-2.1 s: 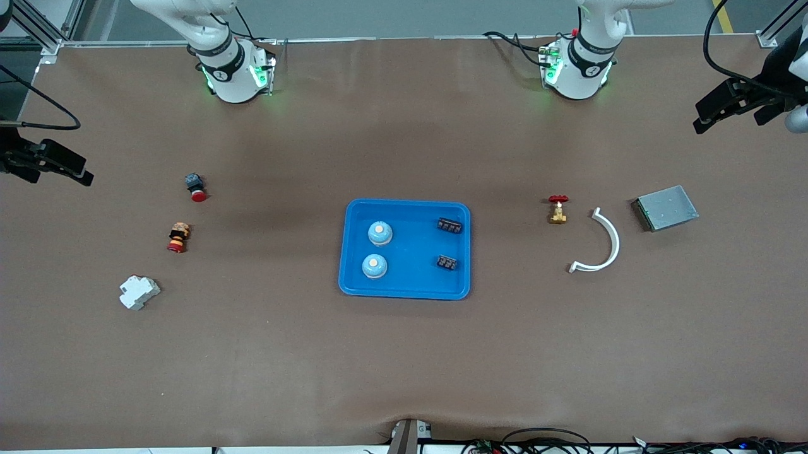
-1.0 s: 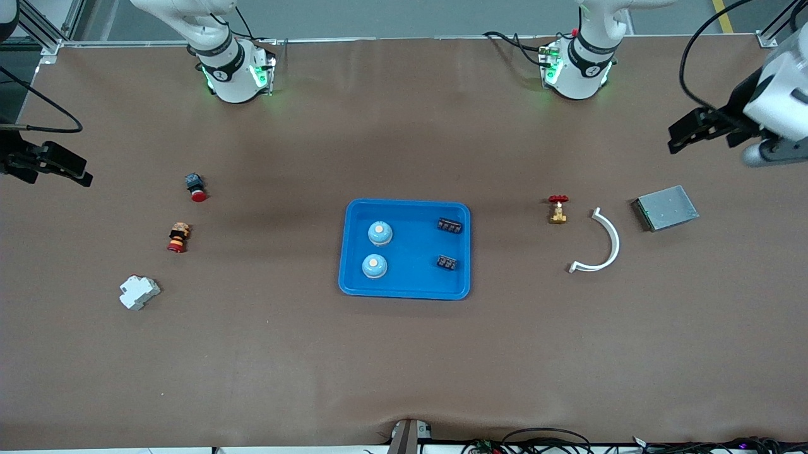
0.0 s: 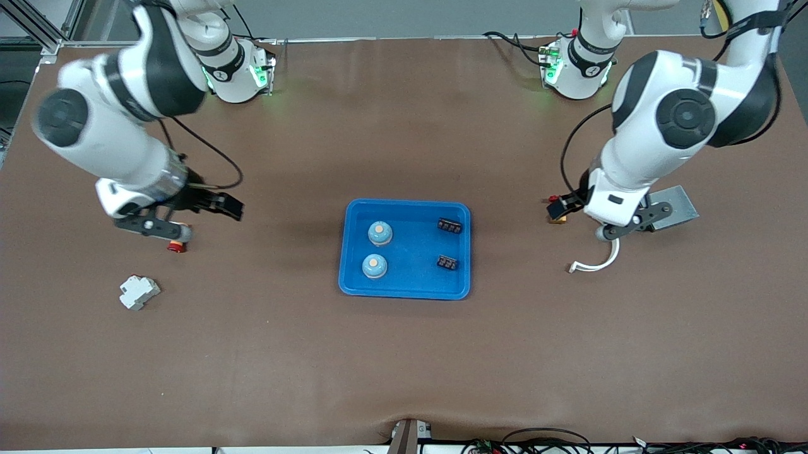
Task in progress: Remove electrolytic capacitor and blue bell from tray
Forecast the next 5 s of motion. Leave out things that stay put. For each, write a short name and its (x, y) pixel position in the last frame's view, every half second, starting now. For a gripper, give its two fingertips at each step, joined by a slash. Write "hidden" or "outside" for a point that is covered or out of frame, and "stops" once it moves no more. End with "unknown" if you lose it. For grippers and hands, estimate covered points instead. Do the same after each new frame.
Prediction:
light blue bell: (380, 232) (380, 232) (380, 232) (380, 232) (380, 232) (380, 232) (376, 232) (356, 231) (337, 231) (273, 225) (237, 227)
black electrolytic capacitor: (451, 226) (451, 226) (451, 226) (451, 226) (451, 226) (451, 226) (460, 229) (502, 243) (544, 257) (577, 245) (580, 237)
robot's left gripper: (556, 216)/(592, 201) (508, 230)/(538, 210) (462, 236)/(483, 210) (450, 241)/(463, 215) (447, 242)/(454, 216) (445, 241)/(450, 218) (445, 236)/(447, 226) (456, 252)/(458, 241) (540, 262)/(543, 251) (579, 244)/(583, 234) (579, 242)/(583, 232)
robot's right gripper: (201, 209)/(239, 216) (283, 216)/(316, 227) (334, 221)/(363, 234) (353, 222)/(380, 236) (363, 220)/(390, 235) (364, 222)/(391, 237) (371, 228)/(389, 237) (372, 225)/(390, 235) (330, 223)/(352, 230) (256, 218)/(280, 220) (221, 227)/(243, 225)

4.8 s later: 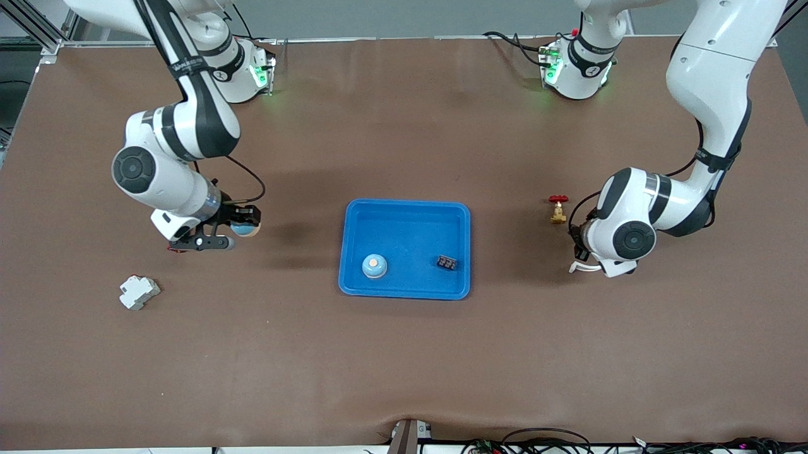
light blue bell: (245, 226) (226, 230) (218, 234) stops
short black electrolytic capacitor: (447, 262) (447, 262) (447, 262) (447, 262) (447, 262) (447, 262) (447, 262) hidden hidden (586, 280) (607, 285)
robot's left gripper: (578, 239)/(582, 229) (577, 244)/(581, 234) (579, 262)/(590, 230) (548, 274)/(560, 239) (493, 276)/(505, 242) (444, 267)/(453, 234) (441, 270)/(449, 241) (441, 267)/(445, 252) (453, 272)/(457, 260) (546, 275)/(552, 263) (609, 282)/(616, 271)
robot's right gripper: (233, 223)/(256, 222) (213, 230)/(234, 228) (203, 233)/(224, 231) (211, 236)/(231, 233) (212, 237)/(233, 235) (209, 238)/(235, 235) (210, 240)/(241, 237) (249, 240)/(283, 243) (313, 234)/(346, 244) (343, 244)/(375, 258) (350, 252)/(380, 266)

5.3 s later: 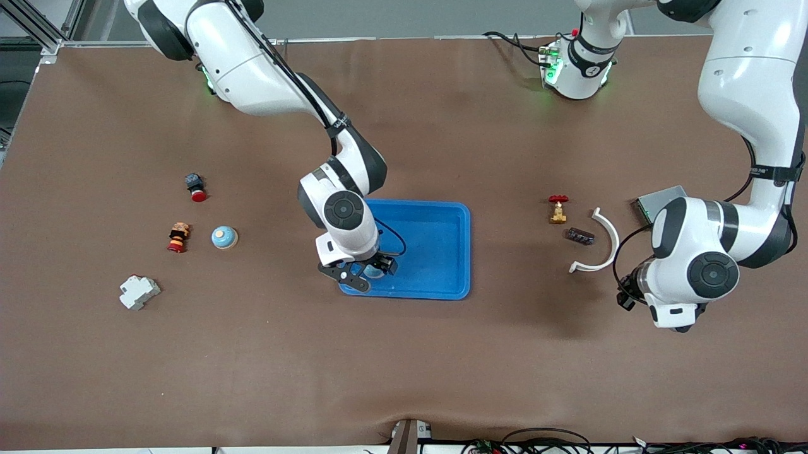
light blue bell: (374, 266) (374, 266) (374, 266) (374, 266) (370, 268) (347, 275) (315, 284) (290, 290) (248, 294) (217, 292) (208, 286)
robot's left gripper: (622, 290)/(629, 280) (628, 285)/(635, 276) (619, 284)/(626, 274) (613, 294)/(632, 271) (638, 306)/(665, 280) (678, 270)/(718, 249) (693, 197)/(744, 183) (701, 149)/(755, 140) (697, 136)/(751, 128) (698, 136)/(753, 127) (708, 134)/(763, 125)
robot's right gripper: (355, 257)/(385, 270) (356, 259)/(386, 273) (359, 261)/(387, 274) (365, 264)/(385, 273) (364, 264)/(384, 274) (335, 272)/(358, 279) (299, 283)/(323, 287) (278, 291)/(302, 292) (237, 295)/(261, 293) (206, 296)/(229, 291) (196, 289)/(217, 283)

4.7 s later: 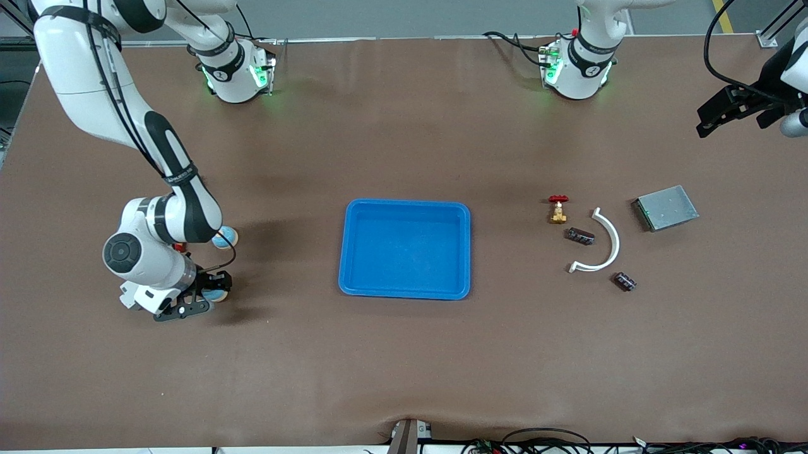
robot's right gripper: (204, 293)/(226, 288) (197, 288)/(218, 283) (203, 286)/(224, 280) (203, 286)/(225, 281) (203, 288)/(234, 280) (177, 282)/(212, 271) (147, 274)/(186, 263) (94, 236)/(140, 229) (75, 219)/(123, 215) (54, 207)/(101, 205) (34, 199)/(84, 199)

